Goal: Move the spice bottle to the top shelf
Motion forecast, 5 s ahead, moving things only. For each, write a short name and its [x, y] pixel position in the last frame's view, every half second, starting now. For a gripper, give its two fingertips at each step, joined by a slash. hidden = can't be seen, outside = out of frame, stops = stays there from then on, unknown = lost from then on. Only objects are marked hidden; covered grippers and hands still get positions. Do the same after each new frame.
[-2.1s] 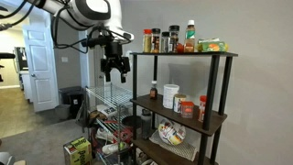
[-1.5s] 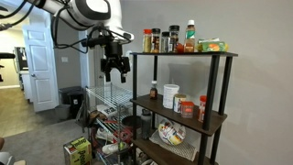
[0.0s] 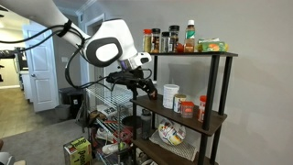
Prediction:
gripper: [150, 98]/[137, 96] [158, 99]/[145, 96] [164, 99]/[152, 97] [169, 100]/[157, 97] [169, 100]/[157, 97] [170, 103]/[160, 99] [184, 101]/[174, 95] [194, 108]/[183, 101] [192, 106]/[182, 99] [189, 100]/[179, 94] [192, 103]/[182, 96]

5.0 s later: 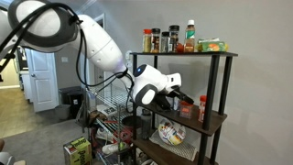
clear square spice jar with red lid: [186, 110] [187, 111] [190, 111] stops
gripper: [192, 103]/[182, 96] [193, 109]/[183, 102] [195, 113]/[184, 106] [195, 112]/[185, 106] [194, 109]/[183, 104] [192, 108]/[182, 103] [189, 114]/[181, 108] [191, 115]/[183, 108] [189, 117]/[183, 108] [188, 115]/[182, 109] [187, 113]/[185, 111]

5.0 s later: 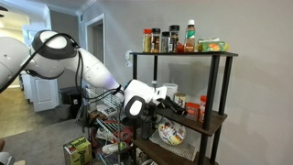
gripper: [187, 113]/[185, 111] [184, 111]/[183, 111] [177, 106]/[177, 106] [178, 99]/[176, 98] [183, 92]/[178, 88] [193, 98]/[186, 91] [193, 102]/[185, 95] [190, 109]/[184, 101] [187, 108]/[181, 101] [184, 107]/[178, 101] [185, 106]/[181, 100]

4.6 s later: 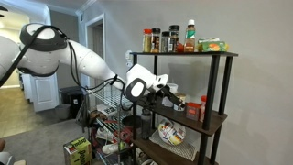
clear square spice jar with red lid: [193, 111] [193, 111] [193, 111] [193, 111] [193, 112] [193, 112] [193, 112] [190, 111] [183, 111] [175, 112] [168, 111]
gripper: [184, 106]/[178, 100] [186, 107]/[181, 100] [187, 109]/[184, 102] [191, 111]/[189, 104] [194, 112]/[191, 105] [194, 112]/[191, 105] [194, 112]/[193, 108] [192, 111]/[191, 107] [184, 111]/[182, 107] [175, 112]/[174, 108] [169, 111]/[167, 107]

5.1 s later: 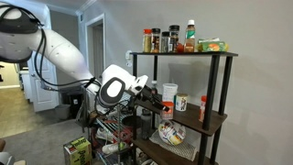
clear square spice jar with red lid: [167, 110] [163, 100] [159, 90] [156, 79] [156, 71] [157, 71] [157, 71] [157, 67] [158, 56] [164, 40] [173, 32]
gripper: [169, 110]/[166, 106] [163, 102]/[160, 99] [160, 88]/[157, 86] [156, 77]/[153, 74] [158, 69]/[155, 66] [158, 69]/[156, 67] [158, 69]/[156, 67] [157, 67]/[155, 65] [157, 54]/[155, 53] [165, 35]/[162, 35] [173, 29]/[170, 29]

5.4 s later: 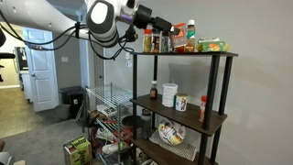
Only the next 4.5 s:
clear square spice jar with red lid: [179, 35] [182, 32] [186, 30] [192, 34] [197, 39] [202, 41] [205, 42] stops
gripper: [179, 32]/[177, 33] [179, 31]/[177, 32] [187, 26]/[185, 27] [193, 32]/[190, 32] [199, 36]/[195, 36] [204, 39]/[200, 39] [207, 39]/[203, 39] [208, 39]/[203, 38] [209, 39]/[201, 38] [210, 37]/[202, 37]

